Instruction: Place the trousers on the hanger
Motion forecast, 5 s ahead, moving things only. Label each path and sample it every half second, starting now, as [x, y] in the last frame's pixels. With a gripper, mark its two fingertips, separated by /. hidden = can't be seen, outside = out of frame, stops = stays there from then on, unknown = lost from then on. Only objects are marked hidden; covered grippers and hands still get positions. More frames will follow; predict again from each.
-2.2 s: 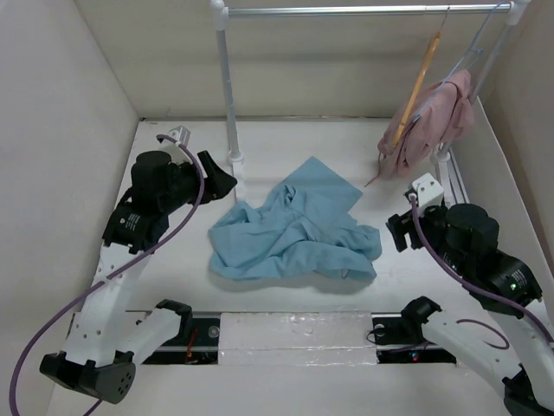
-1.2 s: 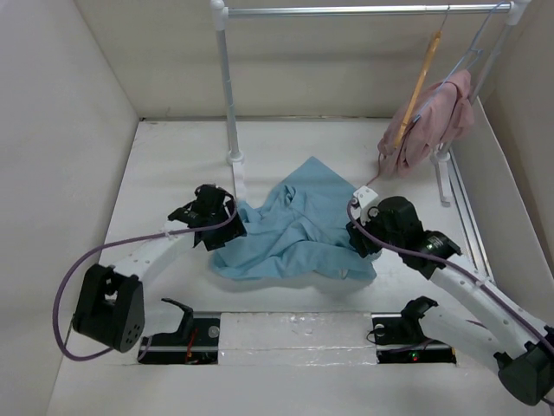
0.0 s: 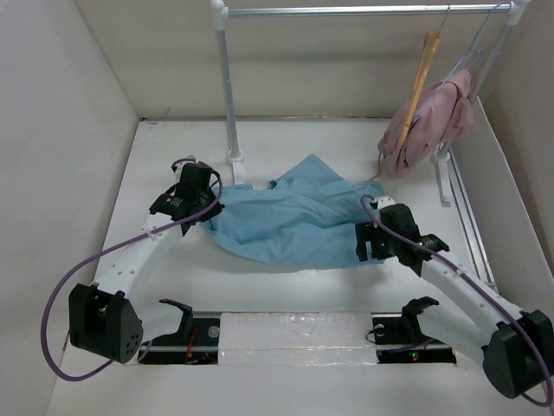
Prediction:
light blue trousers: [296, 219] [296, 209] [303, 207] [313, 213] [313, 212] [324, 199] [324, 197] [307, 211] [297, 220] stops
robot's left gripper: [216, 208]/[218, 207] [219, 198]/[221, 197] [187, 61]/[190, 59] [218, 260]/[236, 248] [230, 267]/[244, 251] [233, 244]/[234, 243] [108, 83]/[110, 80] [140, 112]/[143, 110] [200, 154]/[223, 146] [249, 235]/[267, 233] [260, 241]/[282, 238]
robot's right gripper: [357, 249]/[380, 245] [367, 253]/[367, 253] [405, 168]/[405, 168] [429, 191]/[430, 191] [420, 182]/[421, 182] [416, 179]/[417, 179] [482, 120]/[484, 120] [395, 145]/[396, 145] [389, 170]/[414, 170] [334, 244]/[345, 235] [391, 242]/[419, 249]

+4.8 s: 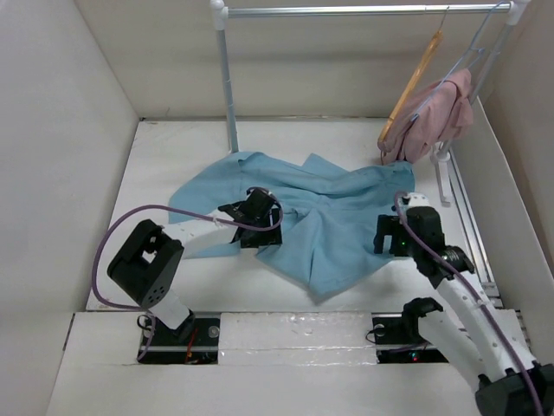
light blue trousers: [298, 220] [297, 219] [294, 213] [295, 205] [303, 239] [301, 239] [301, 239] [300, 238] [291, 233] stops
robot's left gripper: [259, 244]/[280, 242] [257, 240]/[279, 237] [265, 221]/[267, 221] [180, 126]/[183, 125] [233, 223]/[246, 220] [191, 188]/[210, 178] [201, 207]/[217, 201] [203, 204]/[205, 203] [191, 204]/[196, 202] [190, 200]/[202, 194] [197, 197]/[199, 196]
robot's right gripper: [374, 240]/[403, 241] [403, 246]/[406, 248] [403, 195]/[403, 195] [428, 154]/[428, 154] [429, 200]/[429, 200] [429, 209]/[429, 209] [413, 216]/[413, 216] [411, 214]/[411, 214] [409, 210]/[409, 210] [406, 217]/[406, 217] [405, 218]/[405, 218]

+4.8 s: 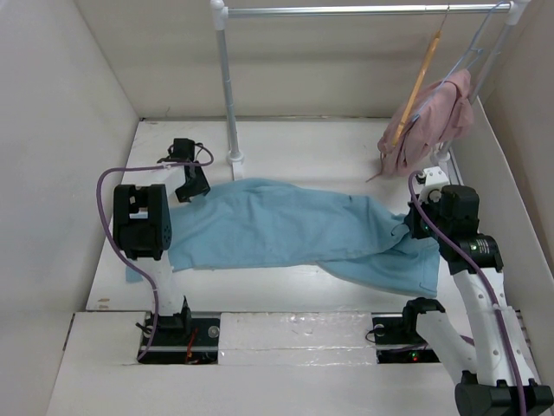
light blue trousers: [290, 233] [290, 232] [292, 219] [285, 229] [281, 237] stops
robot's left gripper: [191, 199]/[204, 194] [192, 190]/[194, 189] [140, 148]/[143, 146] [139, 100]/[142, 99] [156, 184]/[168, 176] [178, 210]/[188, 202] [186, 198]/[187, 196] [157, 157]/[159, 156] [169, 192]/[179, 182] [178, 195]/[186, 188] [181, 192]/[185, 189]
robot's right gripper: [405, 218]/[405, 218] [406, 205]/[406, 205] [432, 189]/[432, 189] [420, 228]/[420, 228] [412, 235]/[412, 235] [403, 223]/[403, 223] [399, 224]/[399, 224] [401, 223]/[401, 223] [396, 217]/[396, 217] stops

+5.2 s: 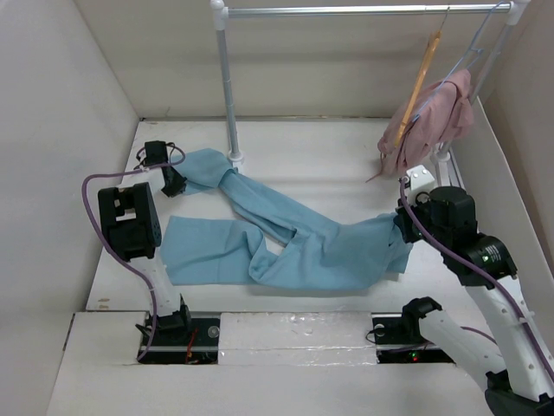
light blue trousers: [283, 237] [275, 231] [265, 227] [269, 235] [271, 233] [271, 231] [261, 231] [257, 229] [260, 223] [266, 223] [277, 235]
robot's left gripper: [181, 190]/[183, 189] [149, 124]/[151, 122] [126, 108]/[128, 106] [141, 165]/[155, 151] [167, 231]/[182, 215] [185, 244]/[187, 242] [139, 244]/[140, 242] [143, 185]/[149, 179] [185, 235]/[191, 229] [179, 214]/[185, 208] [228, 219]/[236, 217]
robot's right gripper: [396, 217]/[396, 217] [406, 210]/[406, 210] [420, 201]/[420, 201] [405, 225]/[405, 225] [400, 195]/[400, 195] [392, 201]/[392, 201] [399, 209]/[399, 209] [366, 256]/[366, 256] [364, 124]/[364, 124] [384, 259]/[403, 255] [392, 224]/[419, 224]

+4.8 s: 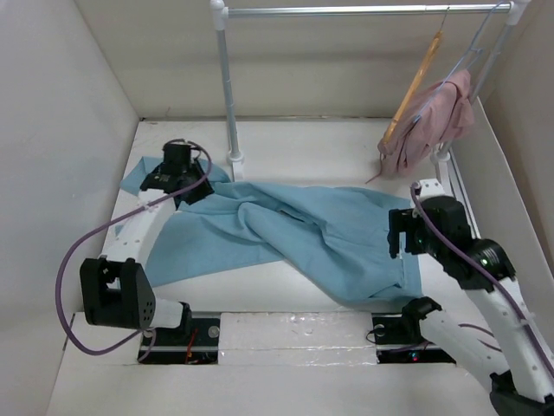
light blue trousers: [277, 235] [277, 235] [277, 235] [288, 231] [294, 228] [294, 229] [293, 229] [293, 236] stops
robot's left gripper: [205, 195]/[212, 191] [243, 229]/[251, 227] [239, 236]/[247, 235] [232, 246]/[238, 245] [220, 243]/[232, 239] [173, 222]/[181, 213] [235, 243]/[247, 238] [236, 264]/[244, 260] [195, 208]/[209, 200] [159, 181]/[166, 173] [159, 182]/[164, 174]
robot's right gripper: [390, 236]/[419, 232] [402, 214]/[421, 217] [399, 215]/[401, 215] [428, 193]/[428, 193] [415, 182]/[427, 185] [354, 235]/[360, 232] [321, 272]/[331, 262] [330, 285]/[330, 285] [333, 297]/[341, 282] [326, 264]/[326, 264] [323, 269]/[326, 263]

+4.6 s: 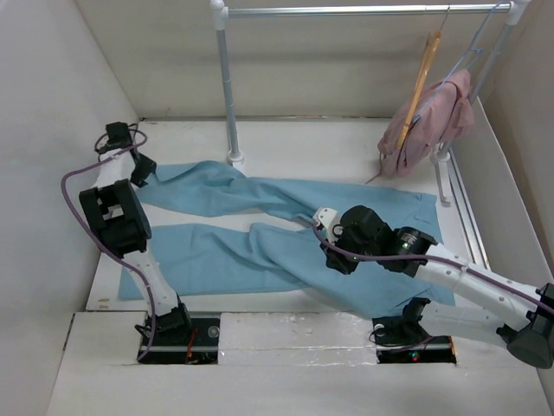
robot's left gripper: [148, 182]/[154, 173] [161, 181]/[167, 173] [167, 174]/[168, 172] [147, 143]/[155, 125] [147, 191]/[155, 178] [153, 179]/[154, 177] [129, 198]/[130, 196] [134, 216]/[142, 204] [179, 160]/[192, 150] [176, 171]/[184, 164] [173, 171]/[175, 169]
robot's right gripper: [326, 265]/[328, 262] [322, 268]/[325, 263] [320, 266]/[324, 261] [320, 267]/[329, 253] [325, 253]/[330, 247] [332, 248]/[340, 238] [354, 237]/[374, 225] [390, 220]/[391, 219] [413, 205]/[431, 209] [420, 187]/[438, 194] [425, 188]/[425, 188]

